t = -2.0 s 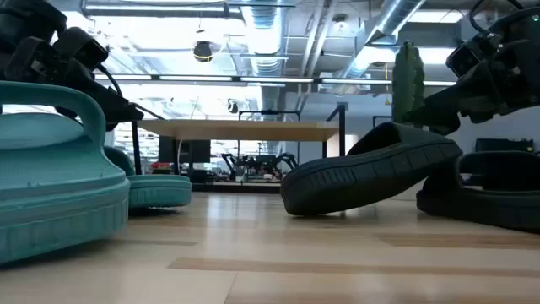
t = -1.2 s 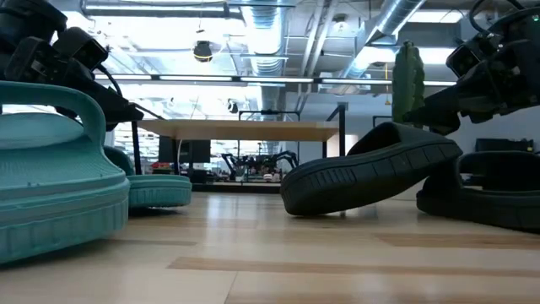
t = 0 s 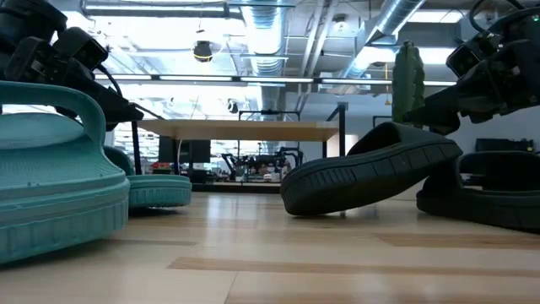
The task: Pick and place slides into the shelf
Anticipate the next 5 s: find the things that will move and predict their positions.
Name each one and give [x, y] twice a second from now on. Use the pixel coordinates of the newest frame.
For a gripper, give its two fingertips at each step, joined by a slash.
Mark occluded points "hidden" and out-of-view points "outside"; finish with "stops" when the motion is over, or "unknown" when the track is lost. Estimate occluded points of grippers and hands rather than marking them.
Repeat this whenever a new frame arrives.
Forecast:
robot's left gripper: [141, 119]/[128, 109] [141, 119]/[128, 109] [141, 119]/[129, 109] [146, 115]/[136, 107] [136, 57]/[118, 30] [73, 116]/[72, 85] [42, 133]/[42, 102] [29, 136]/[27, 105] [28, 141]/[25, 110] [34, 138]/[31, 107] [28, 134]/[23, 101]

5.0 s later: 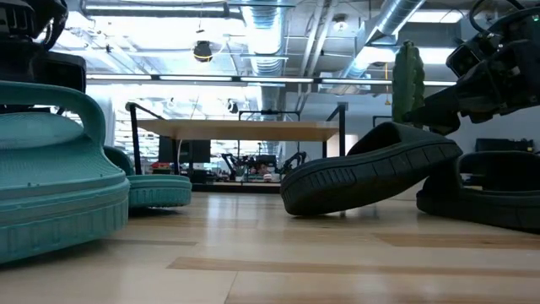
teal slide sandal: [52, 173] [52, 173] [53, 173] [52, 169] [46, 131] [51, 41] [143, 15] [221, 5] [192, 10] [163, 15] [133, 22]
robot's left gripper: [28, 134]/[23, 101] [22, 134]/[15, 100] [18, 144]/[8, 110] [16, 143]/[8, 125] [19, 91]/[16, 85] [53, 13]/[49, 9] outside outside outside outside outside

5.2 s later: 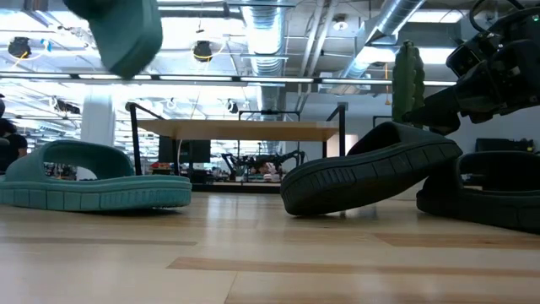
teal slide sandal: [121, 25] [108, 15] [169, 48] [173, 65] [171, 75] [179, 79] [184, 83] [188, 85] [188, 91] [188, 101] [187, 106]
robot's left gripper: outside outside [164, 3]/[163, 2] [172, 28]/[171, 28] [169, 31]/[168, 31] [183, 47]/[182, 47] [190, 62]/[189, 62] [195, 67]/[193, 68] [197, 72]/[196, 72] [195, 80]/[194, 81] [197, 79]/[196, 81]

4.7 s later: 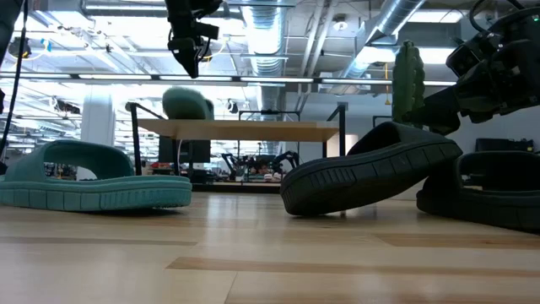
robot's left gripper: [197, 79]/[195, 81] [198, 79]/[197, 81] [214, 61]/[210, 55] [199, 23]/[193, 4] [151, 34]/[143, 21] [138, 82]/[143, 68] [154, 53]/[153, 23] [151, 55]/[152, 22] [131, 24]/outside [75, 105]/[85, 80] [97, 54]/[100, 33]

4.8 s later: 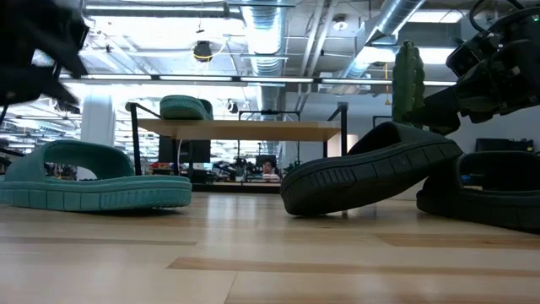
robot's left gripper: [76, 103]/[85, 81] outside outside outside outside [139, 24]/[127, 20] [81, 111]/[66, 111] [145, 81]/[137, 85] [174, 55]/[169, 57] [192, 58]/[188, 57] [181, 62]/[179, 63]

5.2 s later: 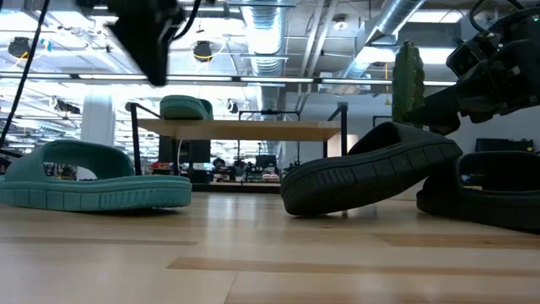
teal slide sandal: [91, 181] [91, 181] [91, 181] [91, 180] [89, 177] [87, 178] [85, 179] [87, 179] [105, 167] [159, 113] [214, 58]
robot's left gripper: [157, 88]/[152, 91] [138, 110]/[132, 117] [112, 121]/[105, 128] [108, 125]/[105, 133] [83, 140]/[79, 148] [81, 151]/[77, 160] [76, 160]/[76, 161] [82, 161]/[79, 164] [131, 153]/[129, 157] [167, 128]/[168, 131] [221, 49]/[224, 50]

